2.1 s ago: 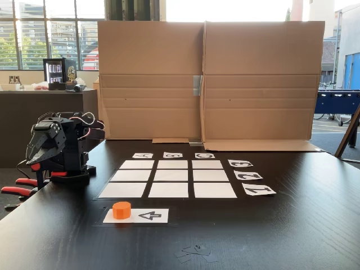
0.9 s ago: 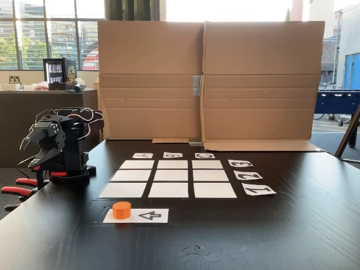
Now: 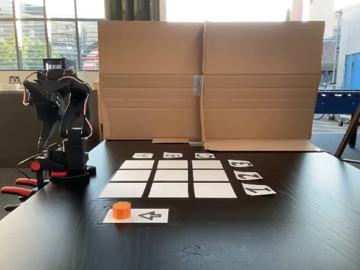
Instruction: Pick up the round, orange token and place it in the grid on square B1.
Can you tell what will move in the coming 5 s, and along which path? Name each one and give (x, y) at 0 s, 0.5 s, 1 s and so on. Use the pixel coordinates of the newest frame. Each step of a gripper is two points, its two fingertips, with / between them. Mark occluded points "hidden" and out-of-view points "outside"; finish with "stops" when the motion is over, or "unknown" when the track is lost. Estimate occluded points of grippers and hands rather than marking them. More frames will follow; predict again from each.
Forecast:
round orange token: (121, 210) (121, 210) (121, 210) (121, 210) (121, 210) (121, 210) (121, 210) (111, 210) (99, 182) (118, 168) (146, 159)
black robot gripper: (42, 150)/(39, 147) (70, 171)/(70, 170) (92, 174)/(101, 130) (101, 185)/(116, 149) (109, 195)/(132, 167) (114, 203)/(140, 180) (115, 206)/(133, 205) (105, 206)/(116, 213) (93, 180)/(104, 183) (113, 168)/(124, 167) (140, 161)/(153, 157)

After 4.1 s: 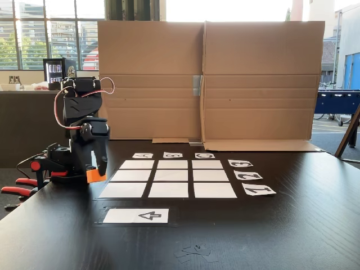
round orange token: (96, 175) (124, 166) (152, 157) (168, 156) (166, 168) (164, 179) (165, 187) stops
black robot gripper: (91, 174)/(102, 175) (118, 167)/(130, 165) (145, 160)/(158, 155) (161, 160)/(175, 154) (158, 171)/(174, 166) (156, 182)/(173, 179) (157, 184)/(181, 179) (157, 183)/(199, 151) (145, 148)/(170, 85) (84, 101)/(95, 33) (24, 93)/(34, 42)

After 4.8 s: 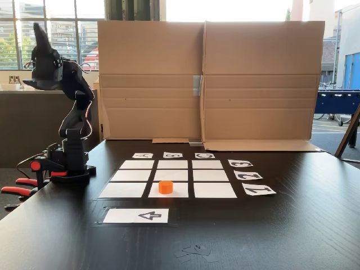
black robot gripper: (24, 82)/(35, 22) (26, 110)/(33, 70) (28, 139)/(31, 119) (30, 168)/(28, 167) stops

